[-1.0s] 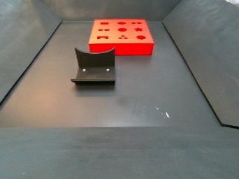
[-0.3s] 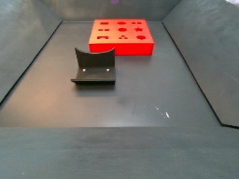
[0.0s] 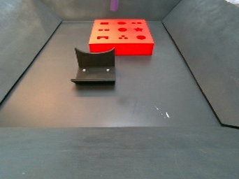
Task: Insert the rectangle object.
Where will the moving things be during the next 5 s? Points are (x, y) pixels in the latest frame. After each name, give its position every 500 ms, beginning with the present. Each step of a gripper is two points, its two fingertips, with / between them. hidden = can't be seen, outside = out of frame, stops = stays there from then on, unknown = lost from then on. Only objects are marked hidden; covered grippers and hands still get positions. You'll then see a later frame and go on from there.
purple rectangular peg: (115, 4) (114, 5) (112, 6) (117, 7) (119, 6) (116, 7) (110, 7) (107, 9) (105, 10) stops
robot gripper: outside outside outside outside outside outside (108, 2)/(109, 0) (106, 4)/(107, 2) (105, 5)/(105, 3) stops

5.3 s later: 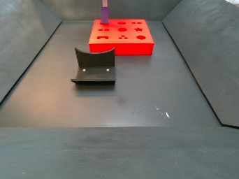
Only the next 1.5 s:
purple rectangular peg: (105, 11) (106, 14) (104, 19) (102, 23)
robot gripper: (105, 7)/(105, 4) (106, 11)/(106, 9) (104, 18)/(105, 15) (102, 22)/(103, 19)

